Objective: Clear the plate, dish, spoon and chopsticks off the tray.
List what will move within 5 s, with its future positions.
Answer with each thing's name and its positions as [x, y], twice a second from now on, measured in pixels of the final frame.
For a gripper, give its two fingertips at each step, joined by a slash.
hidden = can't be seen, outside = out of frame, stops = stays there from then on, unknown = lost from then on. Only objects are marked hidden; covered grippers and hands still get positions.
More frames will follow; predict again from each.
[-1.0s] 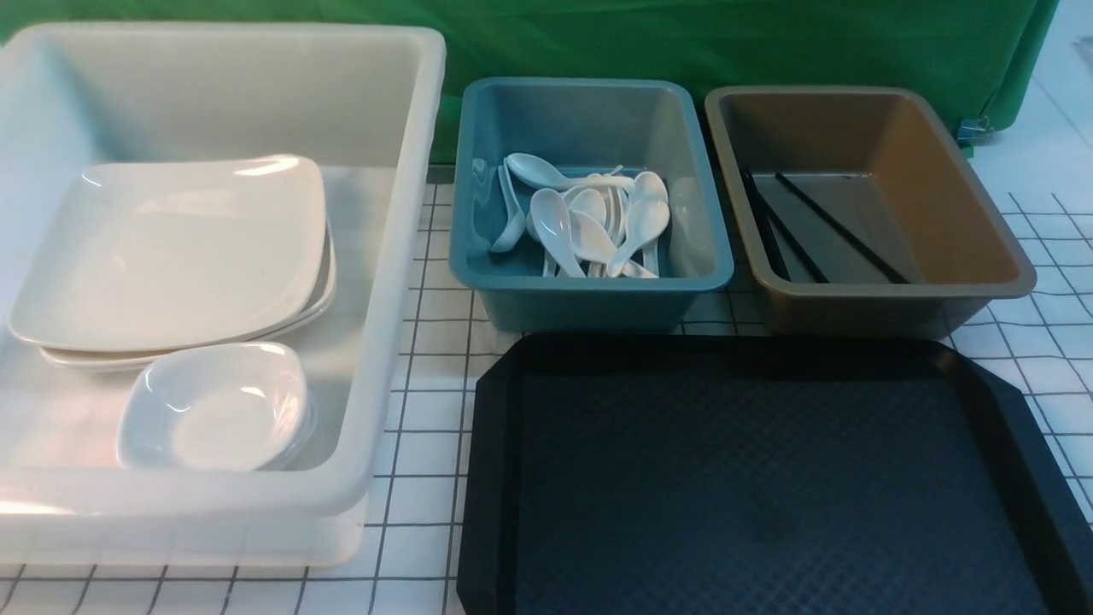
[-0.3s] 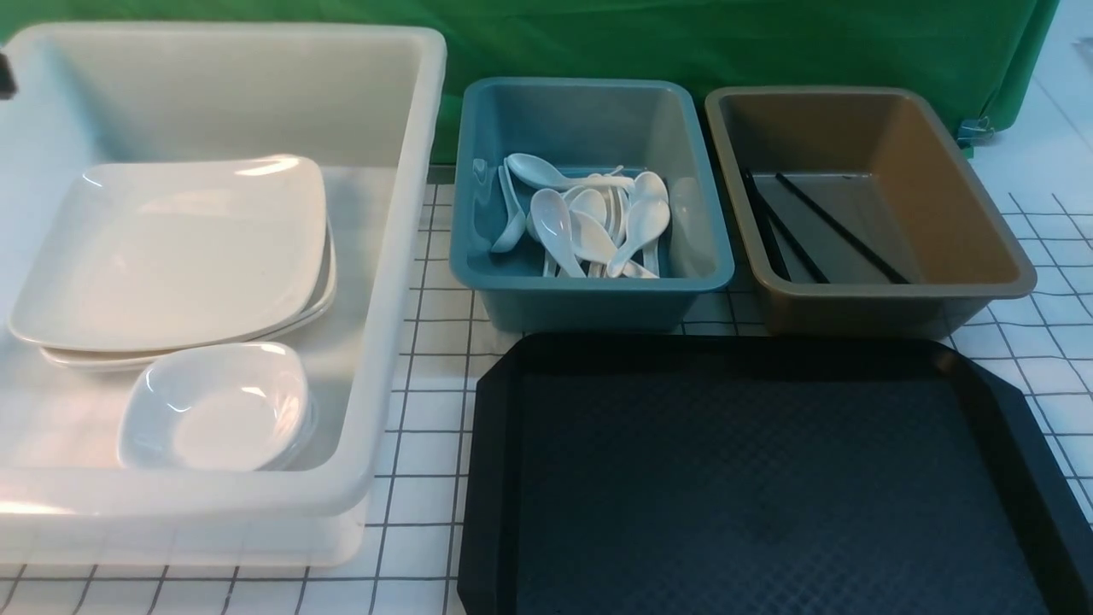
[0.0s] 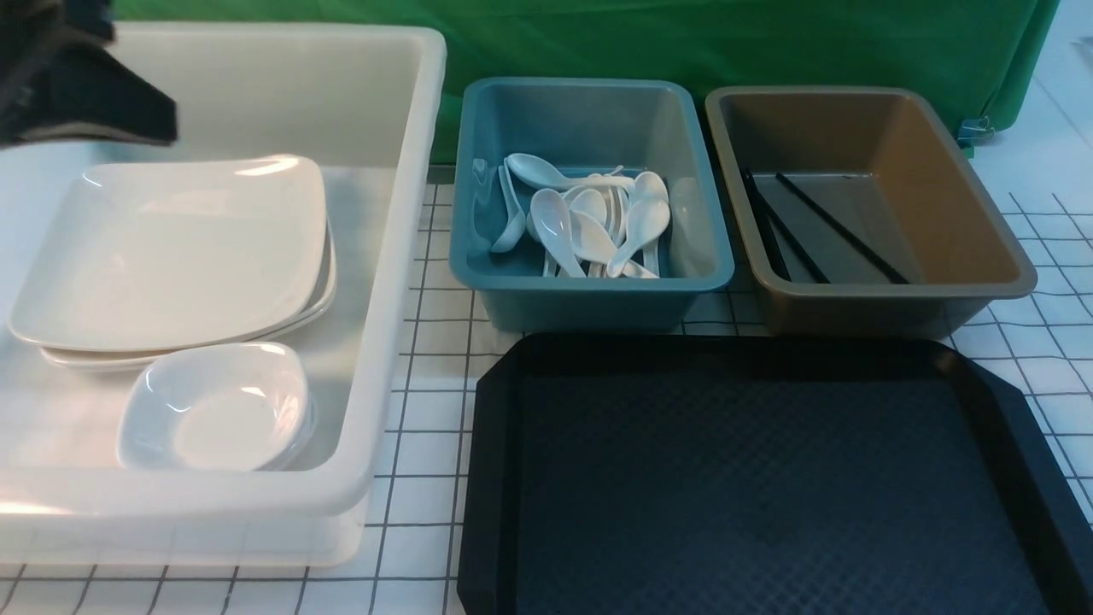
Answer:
robot's left gripper: [166, 120]/[171, 118] [397, 252]/[401, 252] [387, 252]/[391, 252] [379, 254]/[383, 254] [378, 261]/[382, 261] [378, 261]/[382, 261] [378, 259]/[383, 260] [374, 282]/[378, 282] [281, 335]/[286, 336] [99, 300]/[104, 301] [129, 399]/[134, 401]

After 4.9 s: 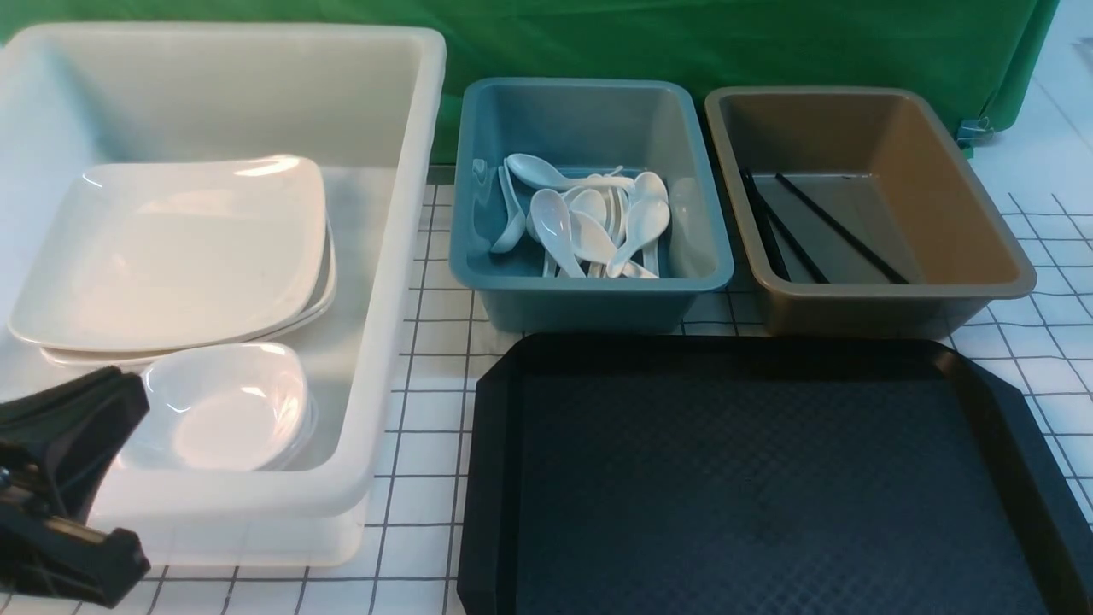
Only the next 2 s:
robot's left gripper: [128, 387]/[133, 388] outside outside [1, 545]/[7, 545] outside

